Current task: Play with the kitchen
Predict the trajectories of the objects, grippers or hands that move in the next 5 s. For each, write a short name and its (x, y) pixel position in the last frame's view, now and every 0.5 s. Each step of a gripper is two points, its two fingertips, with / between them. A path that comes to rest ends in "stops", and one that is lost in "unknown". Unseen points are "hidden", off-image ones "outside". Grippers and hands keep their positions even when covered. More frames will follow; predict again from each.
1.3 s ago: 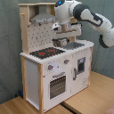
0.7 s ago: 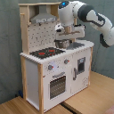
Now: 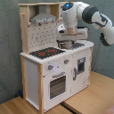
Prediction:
small steel pot: (65, 44) (67, 45) (69, 45) (71, 45) (73, 45) (75, 45) (76, 45) (78, 41) (78, 40) (78, 39) (79, 38)
gripper: (73, 44)/(73, 44) (75, 44)/(75, 44) (77, 44)/(77, 44) (79, 45)/(79, 45) (80, 46)/(80, 46) (82, 46)/(82, 46) (83, 46)/(83, 46) (84, 43)/(84, 43) (84, 41)/(84, 41) (84, 40)/(84, 40) (85, 39)/(85, 39)

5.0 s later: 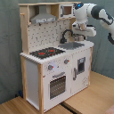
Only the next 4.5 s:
small steel pot: (79, 38) (78, 37) (77, 37) (75, 39) (74, 42) (73, 44) (73, 45) stops
gripper: (85, 39)/(85, 39) (84, 38)/(84, 38) (83, 38)/(83, 38) (81, 40)/(81, 40) (80, 43)/(80, 43) (78, 44)/(81, 45) (76, 45)/(83, 45) (79, 45)/(79, 45) (76, 45)/(82, 45) (75, 41)/(82, 42)

